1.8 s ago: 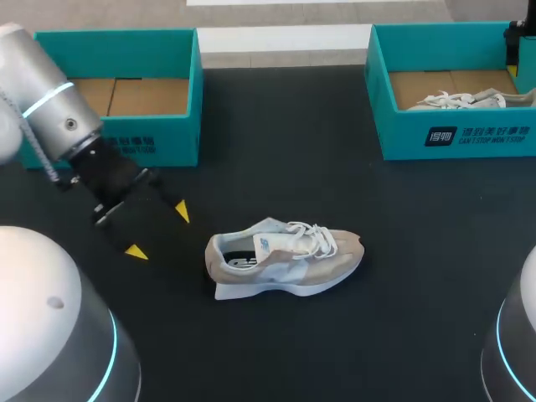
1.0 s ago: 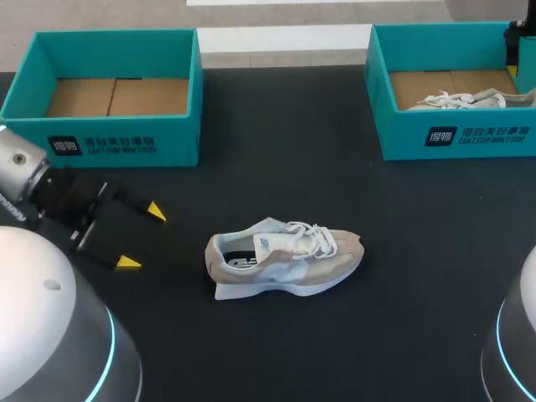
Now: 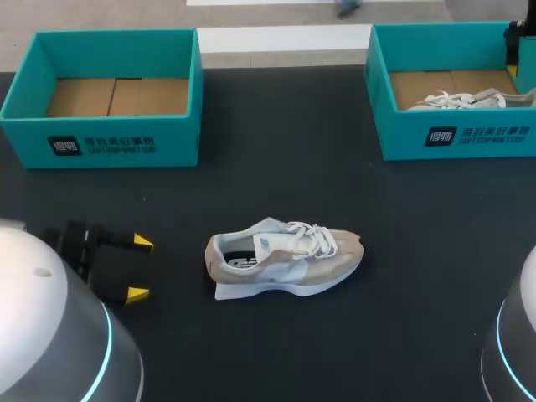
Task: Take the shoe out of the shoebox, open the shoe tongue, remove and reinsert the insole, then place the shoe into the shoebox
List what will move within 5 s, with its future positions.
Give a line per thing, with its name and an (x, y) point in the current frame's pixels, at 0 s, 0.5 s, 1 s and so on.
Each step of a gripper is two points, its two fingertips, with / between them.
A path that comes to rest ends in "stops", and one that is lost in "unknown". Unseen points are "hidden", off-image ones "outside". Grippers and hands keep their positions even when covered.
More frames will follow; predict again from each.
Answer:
robot's left gripper: (151, 253)/(148, 293) (164, 257)/(164, 297) (194, 250)/(197, 290) (214, 252)/(220, 290) (229, 252)/(235, 291) (235, 255)/(240, 290) stops
robot's right gripper: (517, 79)/outside (517, 79)/outside (517, 79)/outside (517, 79)/outside (517, 79)/outside (517, 79)/outside (517, 79)/outside (487, 71)/(532, 78) (438, 97)/(483, 108) (427, 107)/(472, 117) (409, 117)/(456, 124)

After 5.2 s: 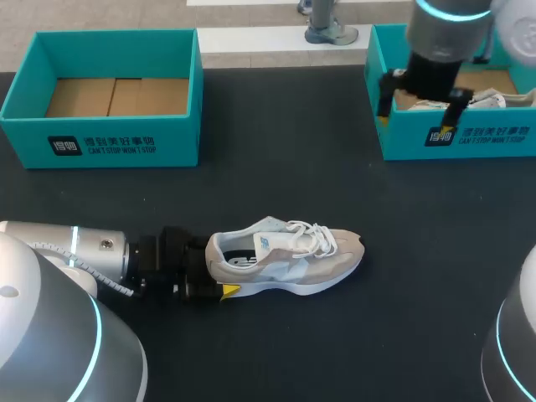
robot's right gripper: (388, 127)/(436, 135) (334, 173)/(385, 174) (301, 196)/(350, 195) (294, 201)/(343, 198) (258, 234)/(306, 229) (248, 243)/(294, 236) (262, 259)/(305, 248) (280, 257)/(320, 242) (288, 238)/(299, 235) (326, 223)/(328, 223) (344, 234)/(345, 234)

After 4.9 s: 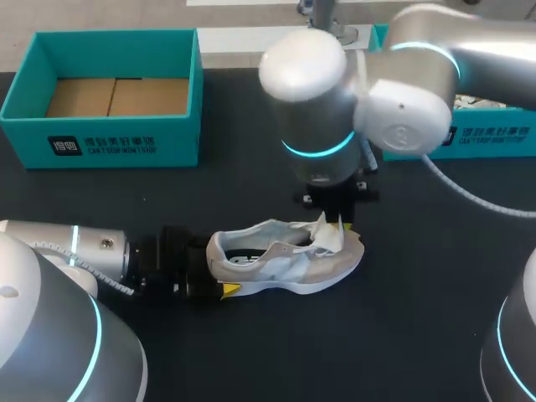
robot's right gripper: (342, 229)/(343, 229) (344, 245)/(367, 247) (315, 217)/(361, 217) (284, 191)/(330, 173) (247, 199)/(264, 182) (245, 206)/(245, 206) (253, 215)/(253, 215) (258, 239)/(258, 239) (262, 259)/(262, 259) (262, 255)/(262, 254) (259, 266)/(261, 252)

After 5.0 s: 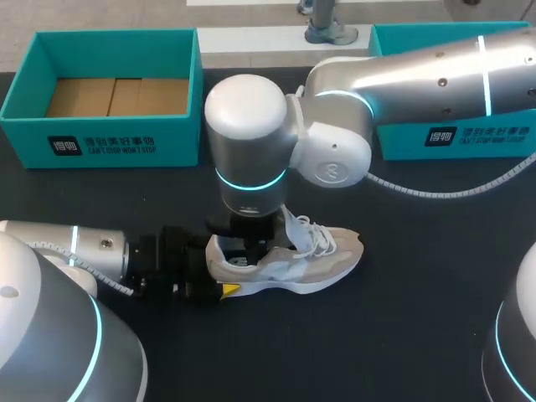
black insole with white logo: (283, 260) (281, 256) (278, 252) (276, 247) (267, 247) (260, 247) (260, 247) (260, 247) (260, 247) (260, 246) (253, 233)
robot's right gripper: (259, 266)/(261, 252) (264, 270)/(264, 269) (274, 253)/(274, 253) (264, 231)/(264, 230) (236, 234)/(236, 234) (243, 233)/(238, 214) (261, 242)/(251, 221) (250, 237)/(244, 219) (253, 236)/(249, 226) (243, 246)/(238, 240) (238, 250)/(237, 249)

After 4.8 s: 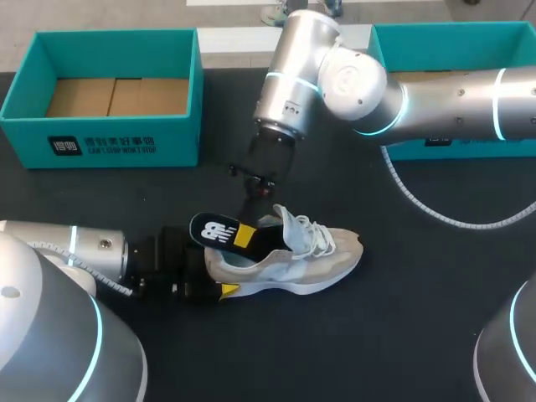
black insole with white logo: (260, 245) (243, 215) (231, 190) (223, 167) (213, 146) (226, 137) (253, 135) (280, 132) (292, 142) (300, 160) (305, 167)
robot's right gripper: (240, 250)/(237, 247) (223, 227)/(223, 226) (201, 176)/(200, 176) (200, 168)/(200, 167) (186, 123)/(187, 123) (208, 113)/(208, 113) (226, 109)/(226, 108) (255, 101)/(256, 101) (271, 115)/(271, 116) (276, 131)/(276, 131) (285, 136)/(285, 136)

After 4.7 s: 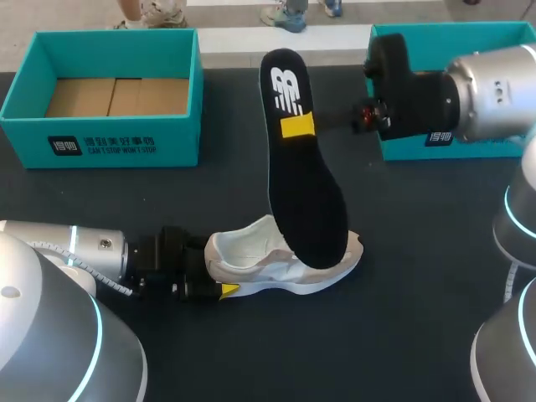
robot's left gripper: (233, 254)/(237, 289) (233, 254)/(237, 289) (225, 250)/(229, 288) (220, 247)/(223, 286) (218, 240)/(222, 281) (211, 231)/(217, 273) (216, 229)/(221, 271) (213, 226)/(220, 267) (216, 226)/(223, 267) (235, 213)/(242, 252) (261, 221)/(265, 243)

